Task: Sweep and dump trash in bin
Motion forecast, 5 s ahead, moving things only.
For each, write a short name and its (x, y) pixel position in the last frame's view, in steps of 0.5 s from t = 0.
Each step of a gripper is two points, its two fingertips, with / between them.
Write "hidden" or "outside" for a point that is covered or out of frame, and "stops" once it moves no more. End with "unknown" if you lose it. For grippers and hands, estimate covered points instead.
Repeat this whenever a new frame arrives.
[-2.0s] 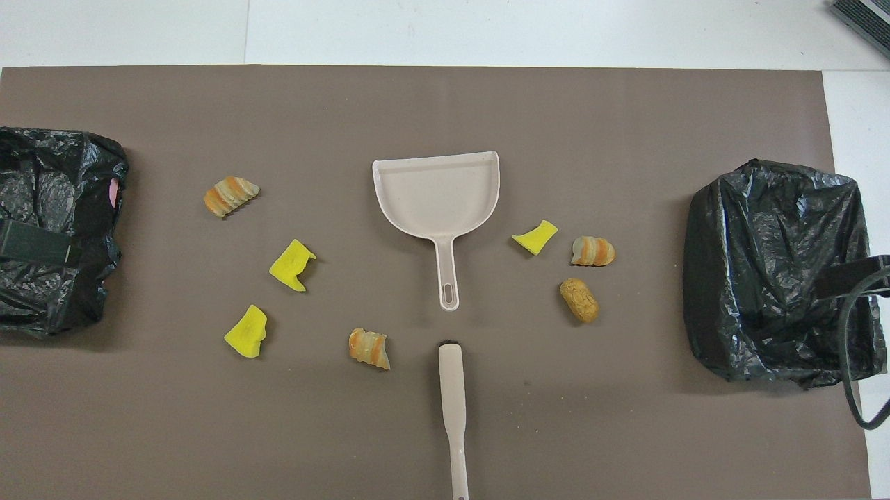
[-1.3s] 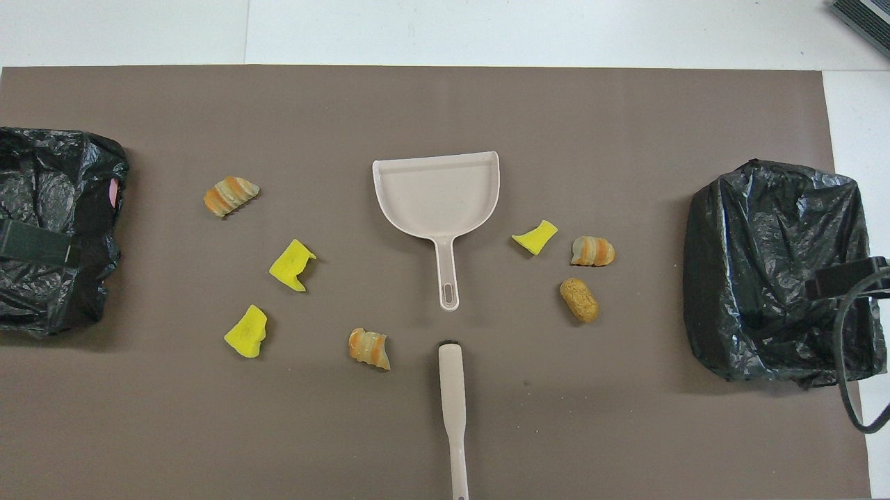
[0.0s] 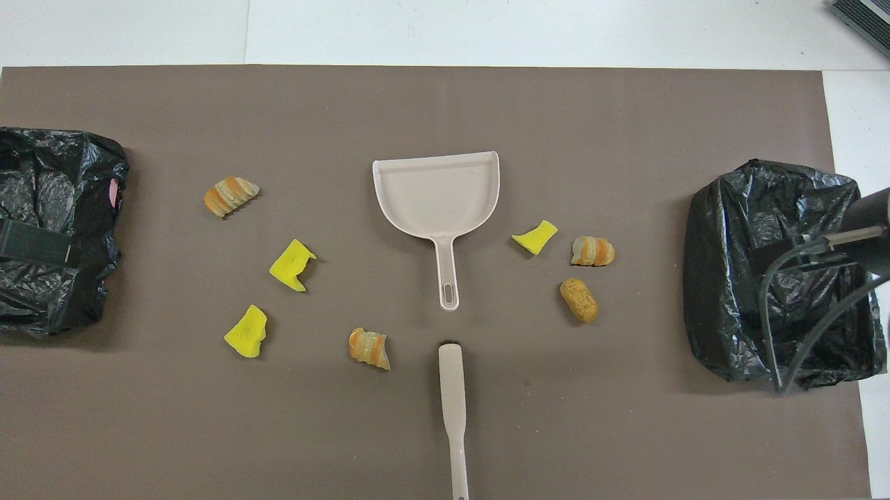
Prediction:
beige dustpan: (438, 208) (438, 208) (438, 208) (438, 208) (438, 208) (439, 208) (442, 206) (440, 185) (470, 176) (485, 189) (489, 209)
robot's left gripper: (67, 256)/outside (67, 256)/outside (67, 256)/outside (67, 256)/outside (69, 257)/outside (78, 259)/outside (129, 286)/(43, 277) (221, 346)/(144, 329) (349, 394)/(281, 379) (432, 430)/(370, 419) (479, 449)/(424, 444)
robot's right gripper: (838, 256)/(760, 267) (719, 203)/(650, 216) (580, 203)/(519, 203) (502, 244)/(447, 251) (478, 268)/(425, 273) (469, 275)/(423, 278) (457, 275)/(440, 276) (475, 259)/(458, 265) (553, 234)/(539, 245) (583, 224)/(575, 241) (590, 224)/(587, 241)

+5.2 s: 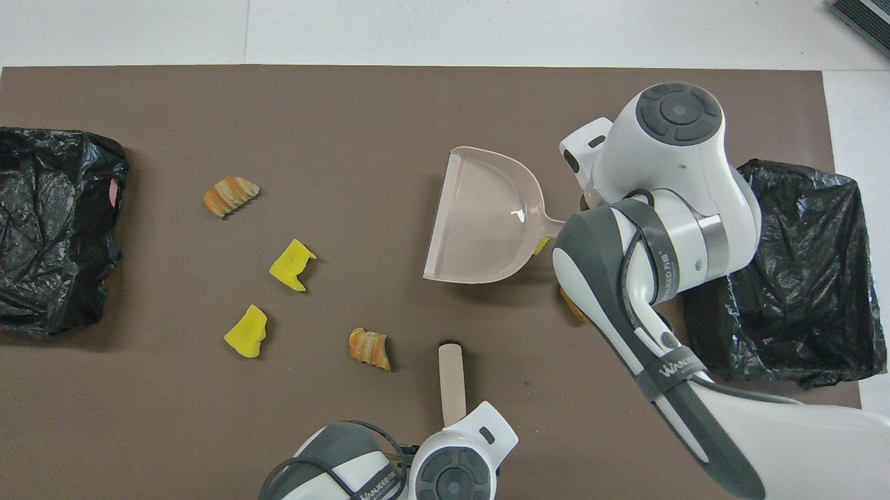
beige dustpan: (491, 218) (488, 227) (488, 233) (482, 238) (477, 252) (472, 273) (448, 281) (434, 288) (430, 296) stops
beige hand brush: (455, 421) (455, 421) (447, 426) (423, 432) (384, 414) (338, 376) (292, 340) (239, 340) (200, 358) (220, 361) (275, 355)
striped croissant piece: (369, 349) (369, 349) (369, 349) (369, 349) (353, 347) hidden (306, 329) (306, 329) (306, 329) (306, 329) (334, 328)
yellow sponge scrap: (246, 332) (246, 332) (246, 332) (246, 332) (246, 332) hidden hidden hidden (247, 332) (256, 330) (300, 319)
robot's left gripper: (477, 454)/(423, 450) (478, 464)/(429, 462) (460, 470)/(445, 470) (430, 488)/(414, 488) (392, 465)/(377, 465) (343, 410)/(328, 411) (306, 371)/(290, 373) (254, 380)/(236, 383) (212, 394)/(195, 400) (233, 397)/(217, 402) (285, 391)/(270, 393)
robot's right gripper: (588, 225)/(585, 243) (583, 229)/(581, 247) (582, 231)/(580, 248) (578, 232)/(577, 249) (569, 244)/(569, 261) (568, 257)/(568, 275) (533, 275)/(531, 293) (525, 286)/(523, 304) (516, 292)/(515, 310) stops

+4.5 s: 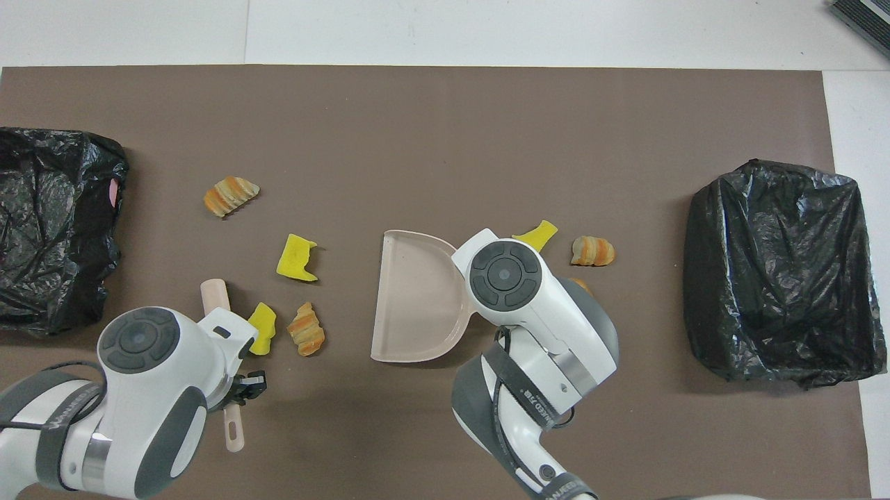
beige hand brush: (224, 360) (280, 354) (340, 348) (392, 348) (304, 280) (214, 213) (169, 188) (192, 214) (257, 256) (327, 294) (364, 313)
striped croissant piece: (231, 196) (231, 196) (231, 196) (231, 196) (231, 196) (231, 196) (231, 196) (247, 201) (307, 231) (374, 265) (409, 282)
striped croissant piece: (306, 329) (337, 328) (370, 332) (435, 333) (435, 333) (434, 333) (428, 330) stops
yellow sponge scrap: (296, 257) (296, 257) (320, 245) (323, 244) (323, 244) (323, 244) (323, 244) (323, 244) (353, 261) (399, 282) (435, 294)
yellow sponge scrap: (259, 329) (304, 318) (357, 307) (426, 293) (428, 292) (429, 291) (427, 288) (427, 287) (427, 287) (438, 290) (458, 296)
robot's left gripper: (237, 397)/(221, 401) (291, 390)/(276, 393) (352, 382)/(337, 384) (404, 388)/(389, 388) (336, 327)/(320, 329) (219, 258)/(203, 258) (153, 225)/(137, 222) (168, 253)/(155, 247) (238, 290)/(226, 283) (326, 336)/(313, 330) (369, 354)/(356, 351)

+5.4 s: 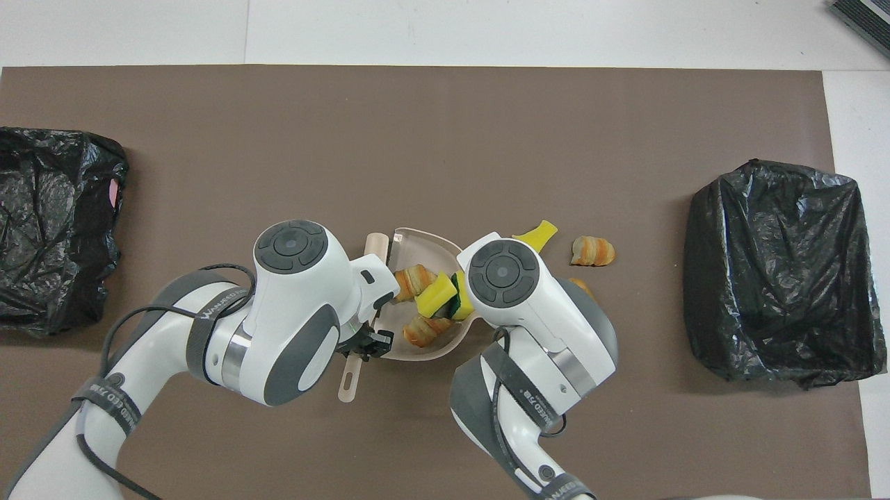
beige dustpan: (430, 297) (434, 290) (478, 251) (569, 226) (725, 230) (836, 247) (872, 256) (882, 272) (882, 279) (884, 274) (883, 264)
beige hand brush: (363, 312) (335, 326) (337, 374) (365, 415) (386, 431) (394, 434) (395, 435) (401, 425) (412, 408) stops
striped croissant piece: (409, 282) (415, 275) (459, 234) (550, 209) (704, 213) (823, 232) (858, 243) (861, 260) (852, 268) (834, 265) (809, 262)
striped croissant piece: (427, 329) (431, 324) (469, 288) (558, 266) (711, 272) (829, 289) (864, 299) (864, 314) (851, 321) (842, 316) (798, 304)
yellow sponge scrap: (435, 294) (440, 288) (484, 250) (579, 227) (741, 231) (861, 253) (886, 266) (887, 282) (881, 288) (869, 281) (855, 274)
yellow sponge scrap: (458, 296) (463, 291) (512, 255) (608, 233) (768, 241) (877, 265) hidden hidden hidden hidden (888, 270)
robot's left gripper: (365, 352)/(351, 350) (340, 365)/(323, 365) (342, 414)/(325, 415) (378, 457)/(362, 458) (397, 479)/(382, 480) (405, 484)/(390, 484) (405, 483)/(390, 484) (407, 476)/(392, 477) (427, 414)/(390, 413) (421, 353)/(365, 351) (367, 279)/(307, 274)
robot's right gripper: (519, 305)/(516, 323) (519, 301)/(516, 318) (570, 271)/(564, 289) (682, 253)/(675, 272) (869, 264)/(864, 285) outside outside outside outside outside outside

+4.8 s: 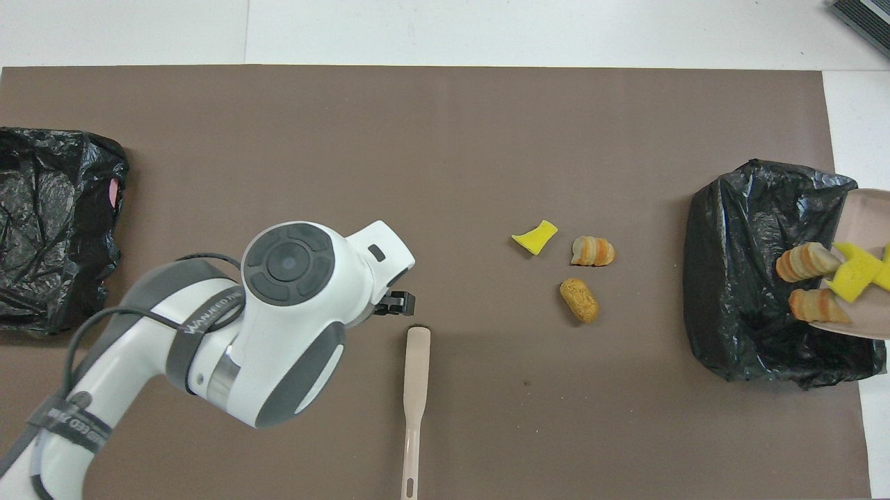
beige dustpan: (883, 267) (881, 259) (879, 254) (877, 253) (882, 256) (885, 263) (887, 264) (888, 259) (887, 251) (874, 238) (838, 207)
striped croissant piece: (819, 307) (761, 299) stops
yellow sponge scrap: (854, 274) (858, 275) (856, 276) (846, 275) (838, 274) (834, 278) (833, 279) (829, 283) (804, 310) (785, 335) (791, 335)
yellow sponge scrap: (887, 271) (889, 268) (888, 258) (885, 257) (883, 260) (879, 276) (878, 281) (863, 287) (843, 294) stops
robot's left gripper: (393, 304)/(335, 299) (289, 245)/(224, 239) (159, 231)/(80, 227) (109, 256)/(23, 250) (96, 257)/(9, 252) (90, 257)/(3, 253) (86, 256)/outside (69, 255)/outside (89, 257)/(2, 254) (76, 259)/outside (67, 259)/outside

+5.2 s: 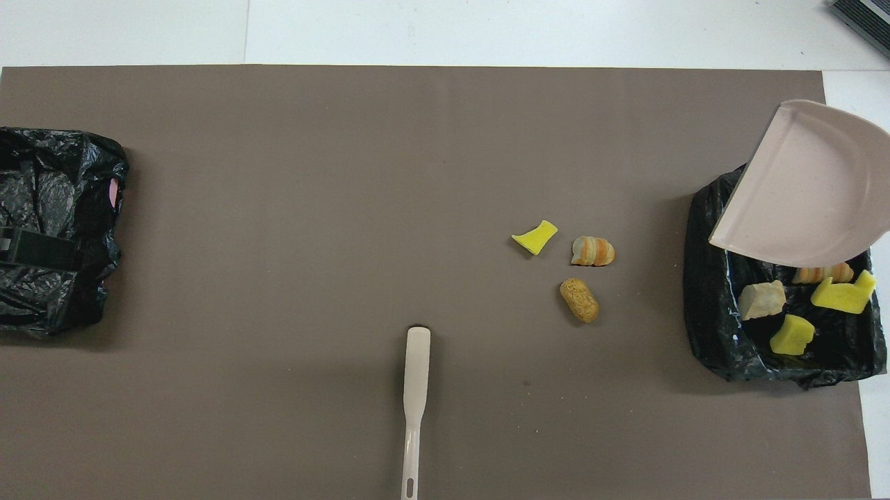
beige dustpan: (819, 190) (709, 164) (543, 182) (445, 200) (425, 206) stops
robot's left gripper: (69, 258)/outside (65, 253)/outside (64, 235)/outside (55, 226)/outside (53, 229)/outside (53, 230)/outside (53, 230)/outside (58, 232)/outside (149, 217)/(66, 202) (313, 231)/(247, 219) (395, 245)/(338, 237)
robot's right gripper: outside (809, 228)/(791, 244) (577, 274)/(556, 279) (443, 283)/(424, 281) (422, 281)/(405, 279) (424, 282)/(407, 281) (435, 278)/(385, 276) (449, 370)/(386, 372) (446, 467)/(387, 466) (441, 468)/(387, 468) (437, 470)/(386, 470)

